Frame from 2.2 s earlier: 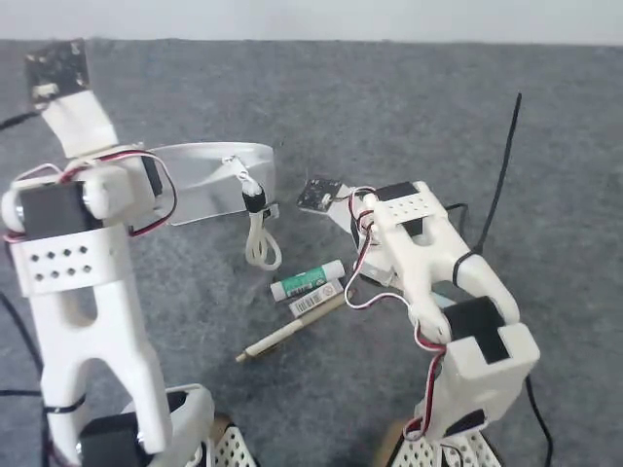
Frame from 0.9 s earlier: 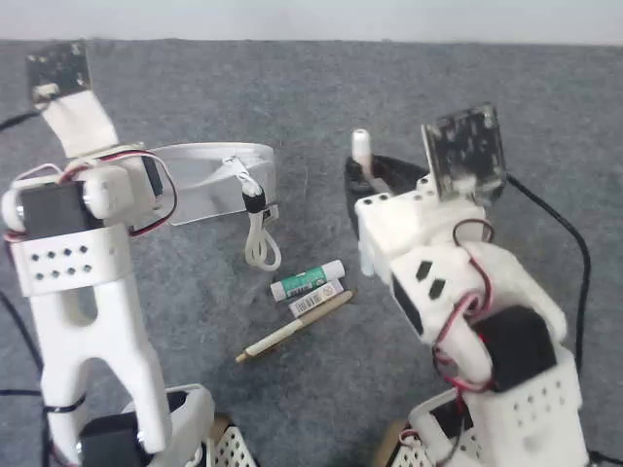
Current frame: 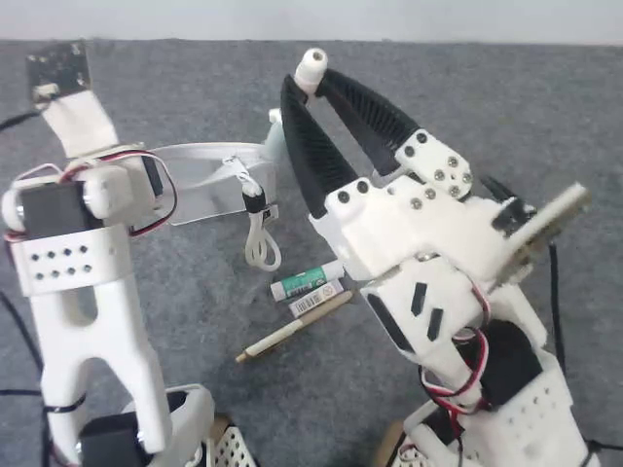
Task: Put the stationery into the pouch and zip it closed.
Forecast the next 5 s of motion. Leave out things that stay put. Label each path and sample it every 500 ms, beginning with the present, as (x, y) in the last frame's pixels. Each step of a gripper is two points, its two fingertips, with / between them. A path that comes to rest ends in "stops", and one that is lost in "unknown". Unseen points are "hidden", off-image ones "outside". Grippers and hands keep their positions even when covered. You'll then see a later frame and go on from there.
white mesh zipper pouch: (206, 182) (206, 182) (206, 182) (206, 184) (208, 187) (207, 185) (198, 181) (182, 178) (164, 179) (152, 181) (147, 181)
light blue and white pen: (291, 109) (207, 100) (208, 137) (204, 164) (205, 183) (207, 185) hidden hidden hidden hidden hidden
left gripper: (144, 185)/(146, 175) (144, 185)/(146, 175) (144, 185)/(146, 175) (144, 185)/(146, 175) (147, 185)/(149, 175) (146, 185)/(148, 175) (135, 185)/(137, 175) (121, 186)/(122, 177) (105, 189)/(106, 179) (95, 191)/(96, 182) (91, 193)/(92, 183)
right gripper: (288, 77)/(322, 70) (197, 87)/(225, 78) (193, 125)/(216, 117) (187, 158)/(210, 147) (190, 184)/(211, 165) (196, 189)/(229, 152) (227, 215)/(260, 178) (267, 268)/(300, 234) (278, 308)/(307, 274) (271, 343)/(291, 306) (274, 353)/(286, 317)

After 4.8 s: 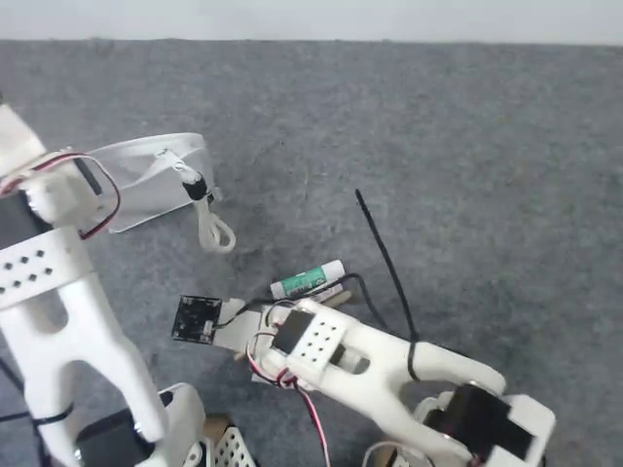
white mesh zipper pouch: (147, 181) (147, 181) (147, 181) (157, 180) (209, 172) (224, 171) (225, 171) (225, 171) (225, 171) (220, 173) (218, 173)
beige pen: (295, 326) (295, 326) hidden hidden (311, 263) (317, 227) (320, 187) (298, 187) (241, 154) (235, 170) hidden
left gripper: (91, 193)/(92, 183) (91, 193)/(92, 183) (91, 193)/(92, 183) (104, 189)/(105, 179) (155, 184)/(157, 174) (170, 183)/(172, 173) (171, 183)/(173, 173) (171, 183)/(173, 173) (171, 183)/(173, 173) (165, 183)/(166, 173) (162, 183)/(164, 173)
right gripper: (274, 354)/(286, 316) (274, 350)/(286, 318) (275, 341)/(282, 327) (279, 310)/(289, 299) (292, 269)/(309, 257) (300, 221)/(323, 213) (306, 178)/(323, 169) (289, 177)/(305, 162) (223, 146)/(237, 136) (216, 163)/(237, 145) (228, 190)/(261, 163)

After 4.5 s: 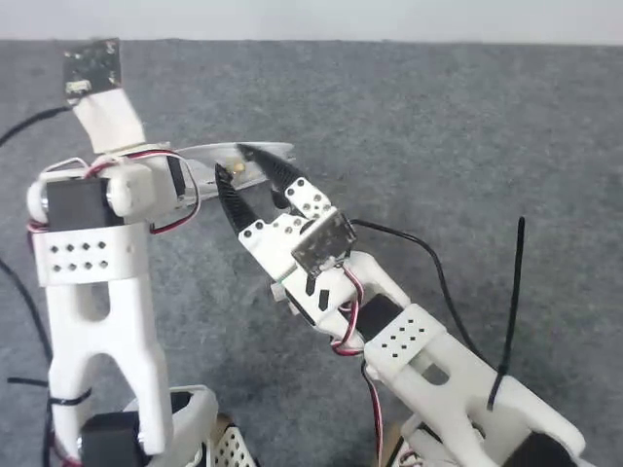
white mesh zipper pouch: (220, 173) (218, 173) (216, 173) (199, 176) (178, 180) (170, 182) (170, 182) (170, 182) (170, 182) (170, 182) (197, 175)
eraser with barcode sleeve: (315, 298) hidden hidden hidden hidden hidden hidden (315, 314) stops
left gripper: (165, 183)/(166, 173) (162, 183)/(164, 173) (159, 183)/(161, 173) (141, 186)/(143, 176) (120, 190)/(121, 180) (111, 192)/(112, 182) (111, 192)/(112, 182) (111, 192)/(112, 182) (111, 192)/(112, 182) (111, 192)/(112, 182) (141, 185)/(143, 175)
right gripper: (216, 163)/(237, 145) (228, 190)/(261, 163) (240, 217)/(284, 181) (256, 246)/(298, 209) (273, 275)/(311, 240) (281, 290)/(317, 255) (285, 294)/(318, 259) (289, 299)/(319, 264) (300, 287)/(313, 270) (295, 258)/(311, 241) (283, 213)/(306, 197)

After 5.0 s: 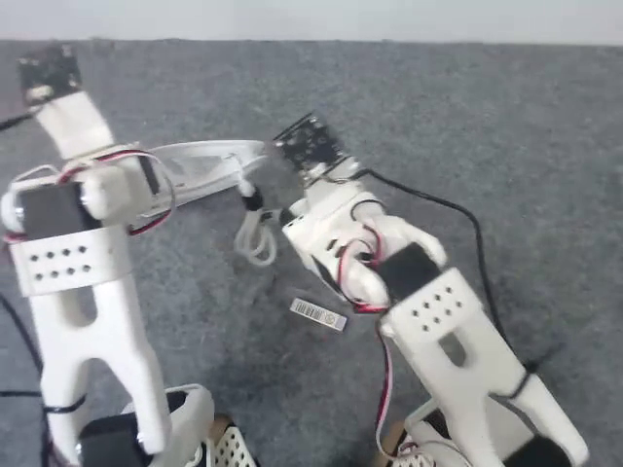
white mesh zipper pouch: (197, 175) (212, 175) (228, 175) (240, 175) (240, 175) (241, 177) (242, 179) (240, 180) (224, 178) (209, 177) (196, 178)
green and white glue stick: hidden hidden hidden (272, 126) (244, 129) (242, 156) hidden hidden hidden hidden hidden
left gripper: (141, 185)/(143, 175) (155, 182)/(157, 173) (168, 180)/(170, 170) (179, 178)/(181, 168) (179, 178)/(181, 168) (180, 178)/(182, 168) (182, 179)/(184, 169) (180, 179)/(182, 169) (163, 179)/(165, 169) (146, 179)/(148, 170) (133, 181)/(135, 171)
right gripper: (283, 213)/(306, 197) (275, 179)/(298, 164) (267, 146)/(290, 130) (250, 112)/(274, 97) (222, 113)/(245, 102) (221, 148)/(242, 132) (224, 160)/(259, 129) (232, 171)/(282, 127) (263, 210)/(313, 169) (288, 248)/(337, 210) (293, 283)/(336, 246)

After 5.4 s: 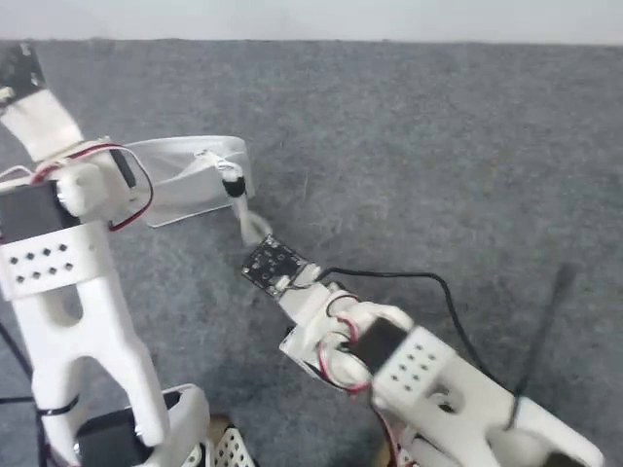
white mesh zipper pouch: (186, 179) (186, 179) (186, 179) (188, 179) (196, 178) (205, 177) (208, 177) stops
eraser with barcode sleeve: hidden hidden hidden hidden hidden (294, 286) (281, 256) (253, 204) (220, 166) (204, 159) hidden
left gripper: (122, 182)/(124, 172) (122, 182)/(124, 172) (122, 182)/(124, 173) (124, 183)/(126, 173) (134, 181)/(136, 171) (144, 180)/(146, 170) (148, 179)/(150, 169) stops
right gripper: (297, 312)/(336, 274) (301, 320)/(335, 288) (305, 321)/(328, 296) (307, 320)/(321, 300) (297, 307)/(313, 289) (287, 295)/(304, 277) (266, 258)/(287, 240) (233, 203)/(257, 185) (201, 164)/(223, 147) (186, 158)/(207, 142) (188, 165)/(215, 141)

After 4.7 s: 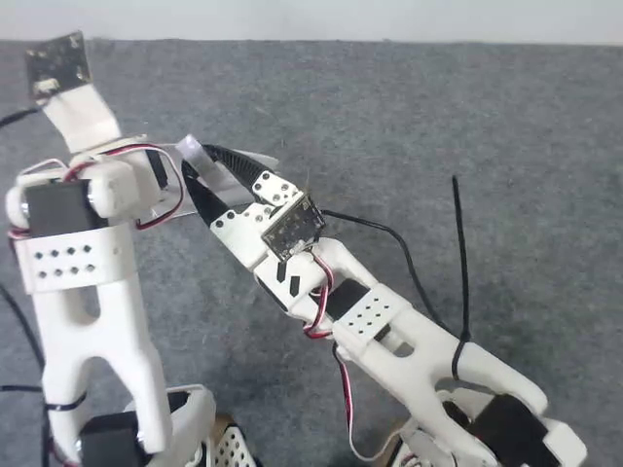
right gripper: (183, 161)/(203, 145) (192, 167)/(223, 139) (201, 174)/(242, 136) (215, 182)/(258, 144) (239, 202)/(276, 169) (252, 210)/(285, 182) (250, 202)/(283, 176) (248, 195)/(281, 170) (249, 197)/(282, 172) (249, 200)/(280, 178) (243, 197)/(266, 186)

